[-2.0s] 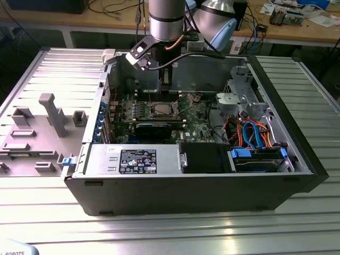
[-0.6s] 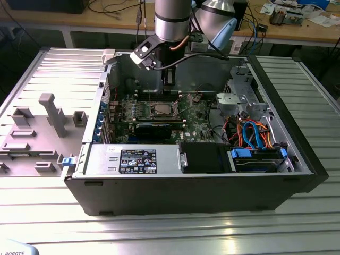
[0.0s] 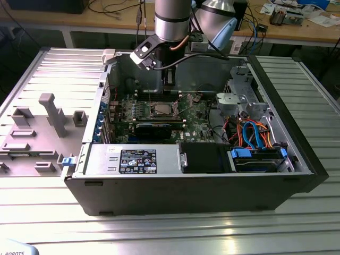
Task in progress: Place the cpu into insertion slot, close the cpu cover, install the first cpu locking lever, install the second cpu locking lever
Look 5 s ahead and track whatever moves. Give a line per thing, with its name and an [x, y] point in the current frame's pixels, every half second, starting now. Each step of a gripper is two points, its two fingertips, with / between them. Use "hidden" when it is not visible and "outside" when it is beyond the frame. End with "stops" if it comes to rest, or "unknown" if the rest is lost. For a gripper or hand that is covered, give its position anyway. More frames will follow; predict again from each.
gripper: [166, 95]/[166, 94] [166, 95]/[166, 94] [166, 95]/[166, 94] [170, 95]/[170, 94] [175, 95]/[175, 95] [176, 95]/[175, 95] [176, 95]/[176, 95] [176, 95]/[176, 95] [177, 95]/[177, 95] stops

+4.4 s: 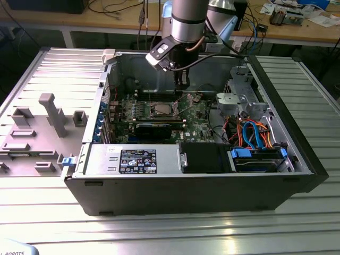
gripper: [178, 95]/[178, 95] [180, 95]/[180, 95] [181, 95]/[181, 95] [181, 95]/[181, 95] [182, 95]/[182, 95] [182, 95]/[182, 95] [183, 95]/[183, 95] [184, 95]/[184, 95] [187, 96]/[187, 96] [190, 96]/[190, 96] [197, 97]/[197, 97]

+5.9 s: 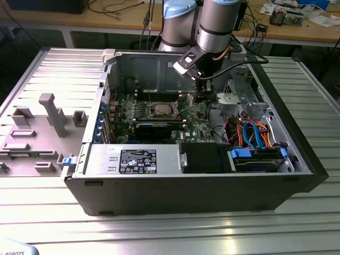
metal CPU socket cover: [184, 104] [183, 103] [183, 103] [183, 103] [183, 103] [182, 103] [182, 102] [180, 102] stops
gripper: [199, 100]/[199, 100] [197, 100]/[197, 100] [197, 100]/[197, 100] [197, 100]/[197, 100] [196, 100]/[196, 100] [195, 100]/[195, 100] [194, 100]/[194, 100] [190, 100]/[190, 100] [188, 100]/[188, 99] stops

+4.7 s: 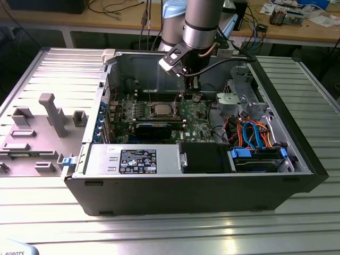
gripper: [188, 98]/[188, 98] [188, 98]/[188, 98] [187, 98]/[187, 98] [185, 98]/[185, 98] [185, 98]/[185, 98] [184, 99]/[184, 98] [184, 99]/[184, 99] [183, 100]/[183, 100] [181, 101]/[181, 100] stops

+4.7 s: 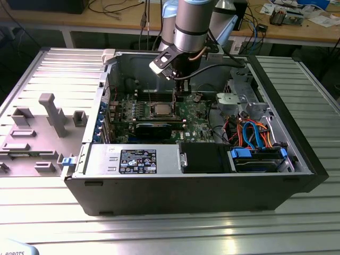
metal CPU socket cover: [174, 101] [171, 103] [167, 106] [164, 108] stops
gripper: [179, 101]/[179, 100] [179, 101]/[179, 101] [179, 102]/[179, 102] [179, 103]/[179, 102] [179, 103]/[179, 102] [178, 103]/[178, 102] [176, 103]/[176, 103] [171, 104]/[171, 104] [166, 105]/[166, 105] [164, 105]/[164, 105] [161, 106]/[161, 106]

